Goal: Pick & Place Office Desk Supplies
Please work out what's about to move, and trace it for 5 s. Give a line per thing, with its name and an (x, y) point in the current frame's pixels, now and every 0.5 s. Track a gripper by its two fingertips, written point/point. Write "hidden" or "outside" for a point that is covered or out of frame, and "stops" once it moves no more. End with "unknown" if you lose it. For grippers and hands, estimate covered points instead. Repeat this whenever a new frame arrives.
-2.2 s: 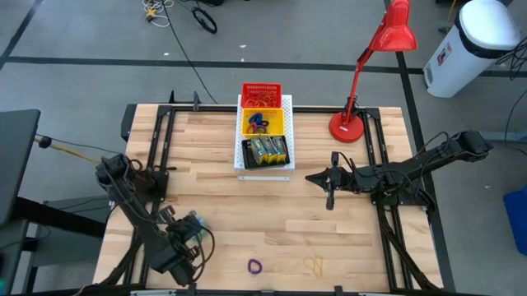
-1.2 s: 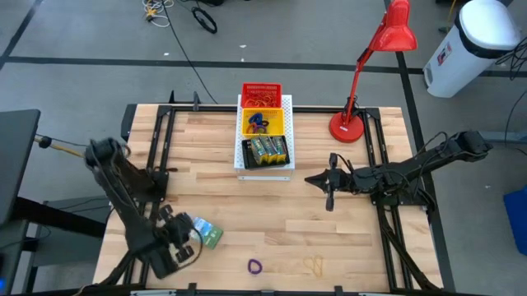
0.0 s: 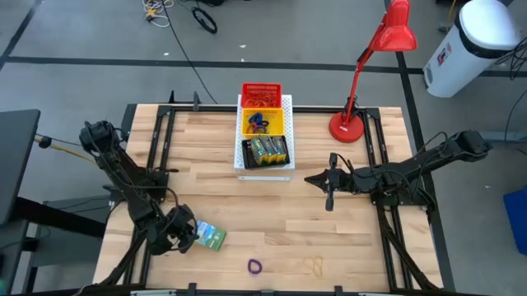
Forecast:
green and blue staple box: (209, 235) (214, 242) (224, 221) (229, 186) (232, 161) (238, 150) (243, 149) (246, 152) (248, 154) stops
robot's left gripper: (195, 231)/(199, 238) (200, 236)/(201, 237) (218, 227)/(218, 227) (228, 193)/(228, 193) (228, 164)/(228, 165) (234, 151)/(234, 151) (242, 152)/(243, 152) (244, 150)/(245, 151) (244, 147)/(245, 148) (247, 147)/(249, 151) (246, 178)/(246, 182)

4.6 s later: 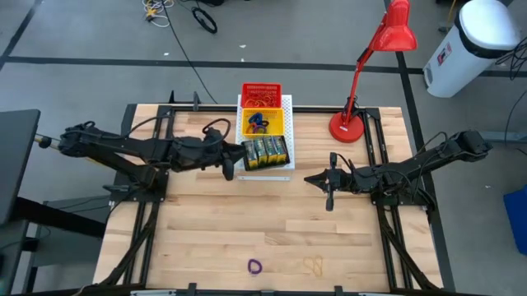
robot's left gripper: (246, 147)/(248, 151) (247, 187)/(248, 188) (252, 173)/(252, 173) (250, 169)/(250, 169) (248, 166)/(248, 166) (243, 186)/(243, 187) (234, 213)/(234, 213) stops
robot's right gripper: (304, 180)/(304, 179) (304, 180)/(304, 179) (304, 180)/(304, 179) (304, 180)/(304, 179) (304, 180)/(304, 179) (304, 181)/(304, 180) (302, 203)/(302, 203) (309, 249)/(308, 243) (311, 266)/(311, 258) (312, 261)/(312, 254) (310, 257)/(310, 256)

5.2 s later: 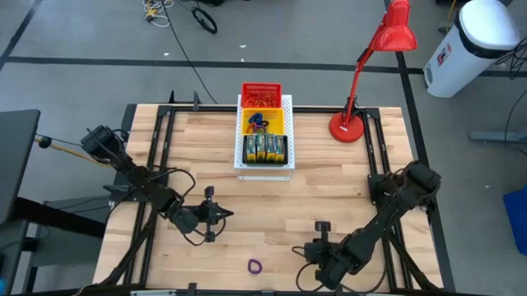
yellow rubber band: hidden hidden hidden hidden (268, 79) (266, 82) (263, 86) (260, 91) stops
robot's right gripper: (307, 249)/(307, 248) (312, 207)/(312, 207) (311, 141)/(311, 141) (303, 86)/(303, 86) (282, 77)/(282, 77) (264, 75)/(264, 75) (265, 78)/(265, 78) (261, 84)/(261, 84) (263, 86)/(267, 81) (260, 115)/(261, 115) (277, 136)/(277, 136)

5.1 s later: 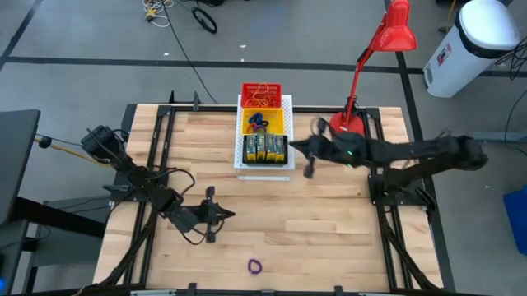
purple hair tie: (255, 266) (255, 266) (255, 266) (255, 266) (255, 266) (253, 263) (245, 236) (226, 217) hidden hidden (222, 220)
robot's left gripper: (235, 214)/(235, 214) (242, 228)/(242, 228) (256, 251)/(254, 257) (256, 253)/(253, 261) (257, 255)/(254, 263) (256, 259)/(254, 263) (242, 232)/(241, 234) (222, 218)/(223, 221) (227, 226)/(227, 235) (224, 225)/(223, 233) (219, 226)/(219, 227)
robot's right gripper: (286, 141)/(286, 141) (305, 172)/(305, 171) (308, 182)/(308, 181) stops

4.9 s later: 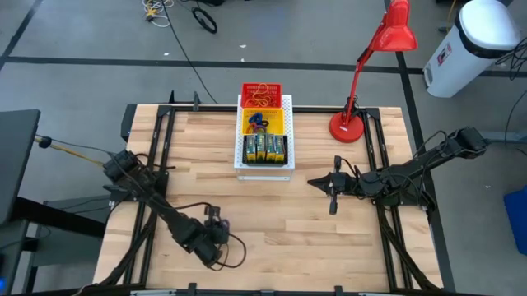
purple hair tie: (224, 225) (217, 199) (232, 163) (247, 128) (257, 119) (261, 123) (263, 130) stops
robot's left gripper: (222, 228)/(222, 231) (217, 206)/(217, 206) (215, 138)/(216, 138) (247, 116)/(247, 116) (255, 118)/(255, 119) (257, 117)/(257, 122) (248, 128)/(247, 131) (232, 143)/(232, 144) (214, 148)/(214, 148) (208, 145)/(208, 145) (203, 146)/(203, 146)
robot's right gripper: (308, 182)/(308, 182) (308, 183)/(308, 182) (308, 182)/(308, 182) (307, 183)/(307, 183) (307, 184)/(307, 183) (307, 184)/(307, 183) (307, 182)/(307, 182) (305, 170)/(305, 169) (318, 164)/(318, 164) (333, 157)/(333, 157) (332, 163)/(332, 163)

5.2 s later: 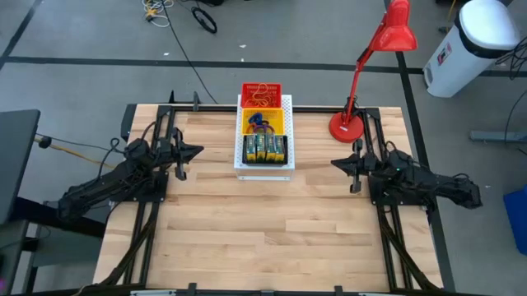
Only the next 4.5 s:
robot's right gripper: (331, 162)/(331, 162) (332, 154)/(332, 154) (332, 151)/(332, 151) (334, 145)/(335, 144) stops

